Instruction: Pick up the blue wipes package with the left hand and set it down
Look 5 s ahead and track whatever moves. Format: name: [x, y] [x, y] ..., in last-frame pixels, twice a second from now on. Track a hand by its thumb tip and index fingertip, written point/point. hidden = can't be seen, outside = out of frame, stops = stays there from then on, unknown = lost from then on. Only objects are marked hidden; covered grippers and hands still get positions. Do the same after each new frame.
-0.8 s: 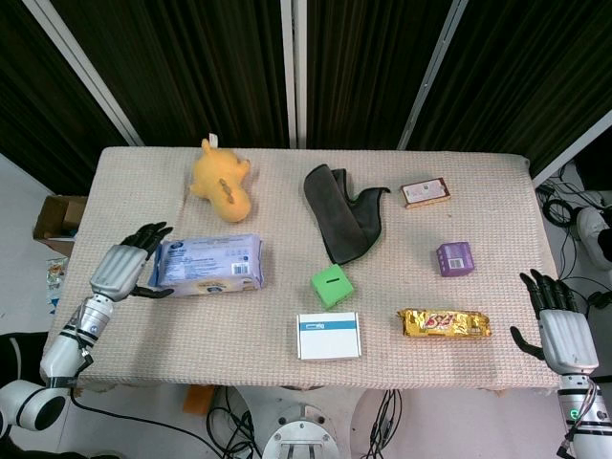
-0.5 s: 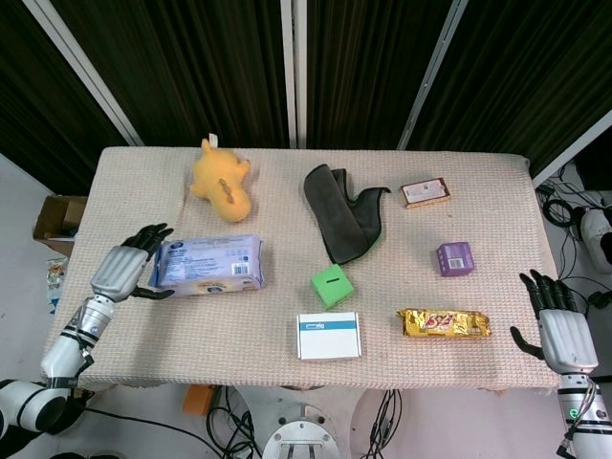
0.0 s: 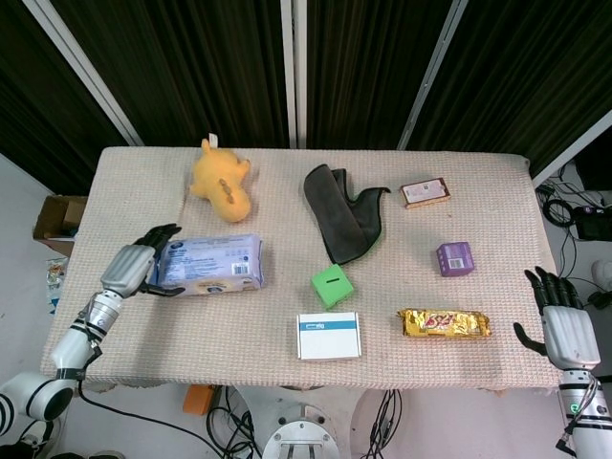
blue wipes package: [207, 265] [207, 264] [191, 259] [157, 248] [155, 250] [167, 253] [174, 254] stops
left robot hand: [185, 289]/[182, 228] [189, 286]/[191, 229] [171, 281]/[184, 225] [147, 273]/[170, 220] [169, 275]/[186, 230] [184, 278]/[208, 233] [173, 273]/[197, 222] [161, 272]/[180, 208] [148, 269]/[174, 204] [154, 269]/[189, 212] [164, 270]/[198, 222]

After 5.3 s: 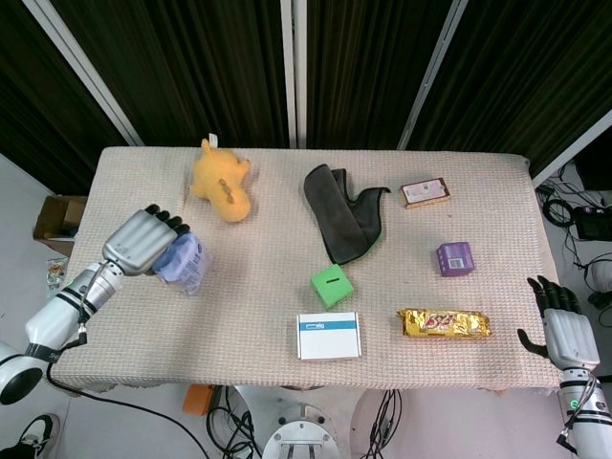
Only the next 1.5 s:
blue wipes package: [173, 256] [138, 258] [160, 279] [190, 279]
left robot hand: [160, 270]/[189, 229] [149, 271]/[162, 233] [191, 285]/[208, 252] [212, 278]/[236, 233]

